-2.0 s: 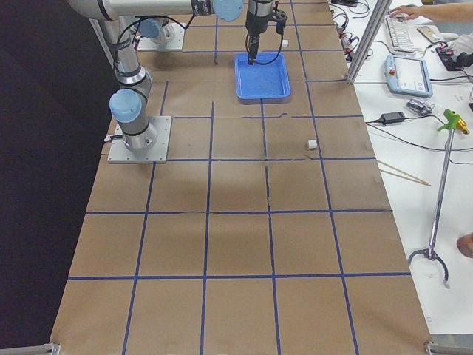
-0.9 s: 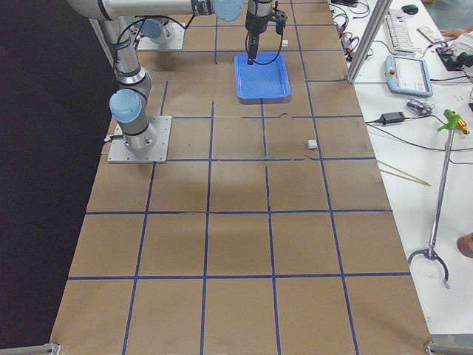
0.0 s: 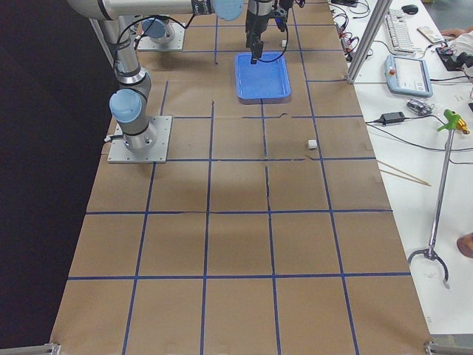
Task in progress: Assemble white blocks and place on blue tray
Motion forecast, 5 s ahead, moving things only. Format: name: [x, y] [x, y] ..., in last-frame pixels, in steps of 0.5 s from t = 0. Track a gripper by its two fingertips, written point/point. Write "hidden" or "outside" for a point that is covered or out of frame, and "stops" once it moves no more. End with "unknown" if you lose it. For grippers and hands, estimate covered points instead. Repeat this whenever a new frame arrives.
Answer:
white block: [285, 43] [285, 43] [285, 43] hidden hidden [270, 57] [267, 60] [263, 66] [259, 72] stops
robot's left gripper: [286, 27]/[285, 36] [289, 36]/[288, 44] [288, 39]/[287, 45] [287, 41]/[285, 44] [287, 43]/[282, 46] [277, 55]/[271, 55] [267, 67]/[261, 66] [264, 74]/[257, 73] [261, 76]/[255, 76] [259, 77]/[253, 77] [262, 77]/[250, 76]
robot's right gripper: [247, 50]/[255, 65] [249, 57]/[264, 69] [252, 63]/[271, 71] [271, 78]/[293, 85] [294, 95]/[317, 98] [306, 114]/[328, 116] [303, 128]/[324, 129] [305, 134]/[324, 134] [304, 140]/[323, 139] [299, 142]/[318, 141] [298, 144]/[316, 144]

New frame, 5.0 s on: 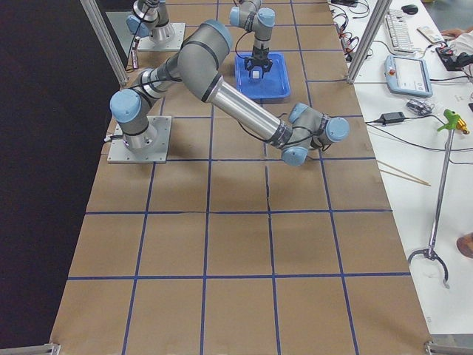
white block: hidden hidden hidden hidden hidden hidden hidden [282, 81] [273, 78] [263, 75] [260, 78]
robot's left gripper: [261, 77]/[251, 76] [264, 76]/[248, 75] [264, 75]/[248, 73] [263, 64]/[246, 63] [258, 43]/[240, 42] [251, 26]/[233, 27] [246, 11]/[231, 17] outside/[239, 7] outside outside outside
robot's right gripper: [298, 144]/[316, 144] [300, 144]/[314, 144] [304, 145]/[312, 144] [307, 143]/[315, 143] [306, 131]/[314, 131] [293, 115]/[301, 115] [282, 99]/[290, 99] [278, 84]/[285, 84] [271, 77]/[277, 77] [260, 75]/[267, 76] [256, 78]/[263, 78]

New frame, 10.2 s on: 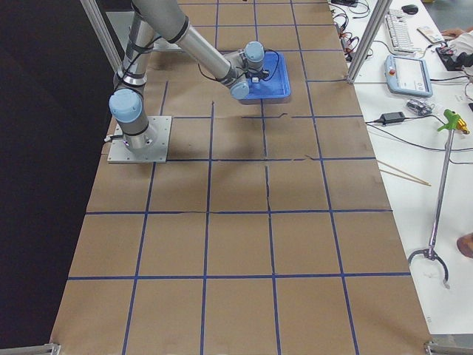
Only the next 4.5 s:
robot's right gripper: [252, 80]/[258, 80] [252, 80]/[258, 80] [251, 80]/[258, 80] [251, 80]/[258, 80] [250, 80]/[259, 80] [248, 78]/[262, 79] [251, 73]/[268, 75] [253, 67]/[270, 73] [255, 63]/[269, 75] [249, 53]/[254, 68]

